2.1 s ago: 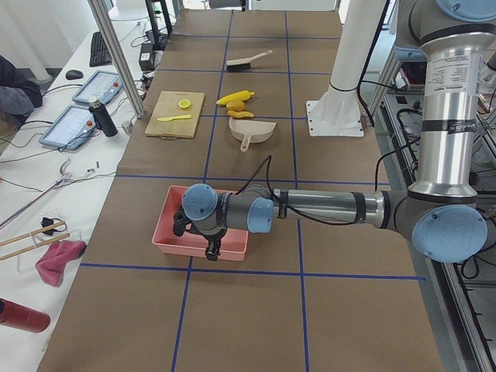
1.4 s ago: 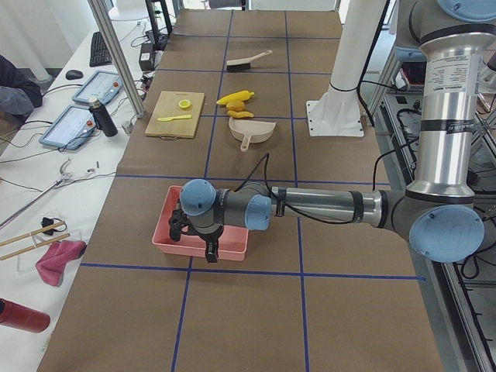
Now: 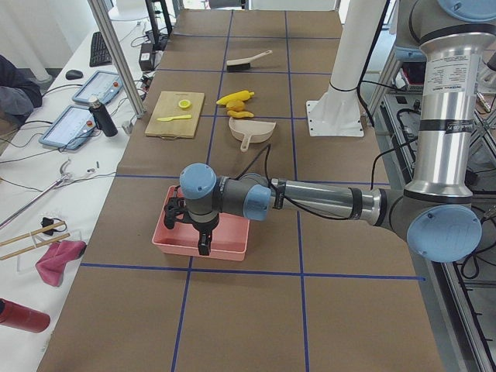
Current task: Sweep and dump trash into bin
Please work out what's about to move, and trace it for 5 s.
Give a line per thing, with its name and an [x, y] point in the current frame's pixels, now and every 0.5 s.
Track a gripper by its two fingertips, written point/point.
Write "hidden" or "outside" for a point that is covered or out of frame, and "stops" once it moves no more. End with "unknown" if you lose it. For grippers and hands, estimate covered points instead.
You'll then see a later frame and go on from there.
robot's left gripper: [207, 251]/[211, 225] [196, 235]/[206, 213] [200, 184]/[216, 170] [212, 146]/[229, 137] [226, 132]/[244, 126] [230, 132]/[250, 133] [235, 145]/[255, 147] [241, 144]/[259, 145] [236, 145]/[255, 146] stops
robot's right gripper: [246, 14]/[245, 7] [246, 13]/[244, 6] [240, 8]/[240, 2] [247, 29]/[245, 23] [261, 51]/[256, 46] [269, 59]/[264, 53] [268, 63]/[263, 57] [265, 66]/[262, 62] [264, 65]/[263, 63] [259, 55]/[258, 53] [258, 57]/[258, 55]

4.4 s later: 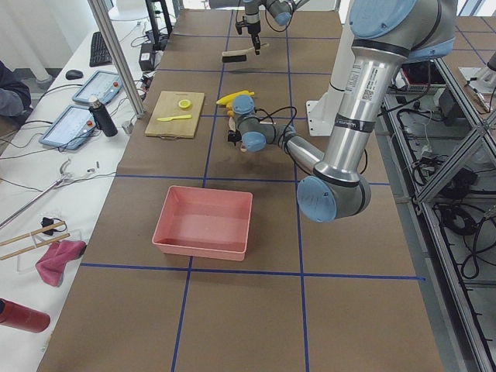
beige hand brush with black bristles: [240, 54] [239, 61] [238, 68] [236, 75] [236, 81] [239, 88] [244, 94] [247, 99] [250, 103] [253, 107] [256, 111]
yellow toy corn cob: [236, 98] [236, 98] [236, 98] [236, 98] [236, 98] [236, 100] [238, 105] [240, 109] [240, 113] [240, 116] [240, 120]
brown toy potato: [236, 105] [236, 105] [236, 105] [236, 105] [236, 105] [236, 108] [236, 114] [236, 117] [236, 120] [235, 124] [234, 127]
robot's right gripper: [260, 57]/[259, 55] [258, 55]/[257, 53] [262, 69]/[262, 67] [256, 78]/[255, 75] [256, 83]/[255, 80] [259, 91]/[258, 87] [264, 96]/[263, 93] [268, 100]/[267, 97] [270, 105]/[269, 102] [272, 110]/[271, 107] [273, 115]/[273, 112]

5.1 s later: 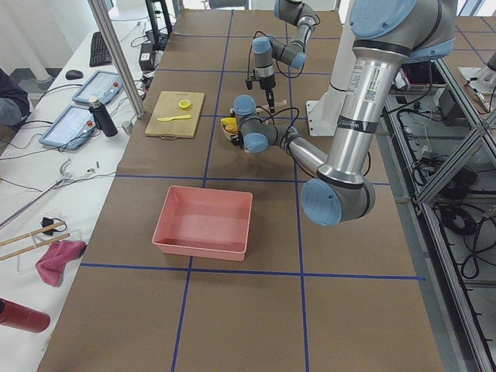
beige hand brush with black bristles: [257, 112] [255, 109] [252, 102] [246, 89] [237, 73] [228, 57] [232, 48] [238, 43] [242, 44] [241, 46] [242, 48]
beige dustpan: [244, 133] [244, 133] [244, 133] [243, 131] [243, 128] [243, 124] [230, 128] [214, 140] [203, 165] [206, 191] [211, 208]
yellow toy corn cob: [240, 121] [240, 121] [239, 121] [239, 119] [239, 116] [238, 113] [225, 116] [209, 127] [197, 152] [199, 182] [201, 197]
brown toy potato: [233, 128] [233, 128] [233, 128] [233, 127] [232, 124] [232, 121] [222, 126] [207, 139] [195, 166] [198, 197] [203, 213]
tan toy ginger root: hidden hidden hidden hidden hidden hidden hidden hidden [216, 165] [220, 192] [224, 205]
robot's left gripper: [242, 147]/[254, 145] [242, 148]/[253, 146] [244, 148]/[251, 147] [245, 147]/[252, 146] [245, 145]/[252, 144] [245, 142]/[252, 140] [241, 140]/[248, 139] [226, 157]/[234, 154] [221, 184]/[228, 180] [237, 214]/[243, 207] [250, 239]/[257, 231]
robot's right gripper: [274, 115]/[273, 113] [274, 114]/[273, 113] [273, 106]/[273, 105] [270, 96]/[270, 95] [259, 80]/[259, 79] [249, 62]/[249, 60] [250, 49]/[250, 46] [260, 47]/[260, 44] [261, 49]/[261, 47] [260, 51]/[260, 49] [259, 54]/[259, 52]

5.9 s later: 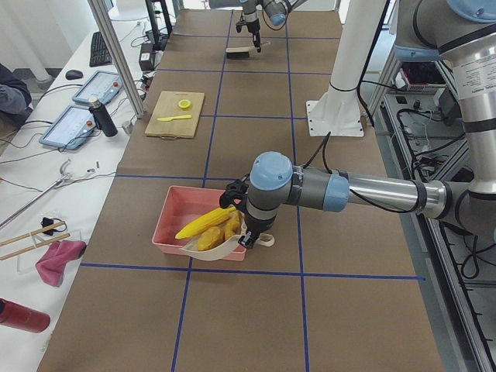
beige dustpan: [219, 238] [217, 233] [215, 224] [213, 200] [218, 171] [227, 137] [232, 132] [238, 132] [243, 132] stops
brown toy potato: [210, 239] [195, 231] [183, 225] stops
tan toy ginger root: [232, 226] [225, 217] [222, 212] [226, 215] stops
robot's left gripper: [249, 246]/[255, 238] [242, 239]/[249, 232] [239, 235]/[247, 229] [237, 214]/[246, 208] [222, 181]/[232, 179] [223, 151]/[231, 152] [241, 143]/[248, 143] [239, 141]/[246, 141] [236, 139]/[248, 139] [225, 135]/[244, 135] [205, 165]/[227, 161]
robot's right gripper: [262, 56]/[262, 54] [263, 57]/[264, 55] [263, 58]/[264, 53] [257, 54]/[257, 48] [239, 30]/[241, 24] [239, 12]/[239, 5] [243, 9]/[243, 3] [246, 11]/[246, 4] [252, 11]/[252, 5] stops

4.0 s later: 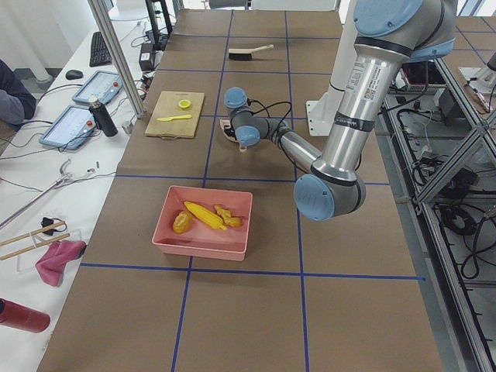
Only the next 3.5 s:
robot's left gripper: [236, 139]/[248, 139] [225, 135]/[244, 135] [205, 165]/[227, 161] [210, 238]/[230, 223] [222, 271]/[228, 243] [221, 270]/[223, 241] [222, 273]/[223, 243] [224, 275]/[224, 246]

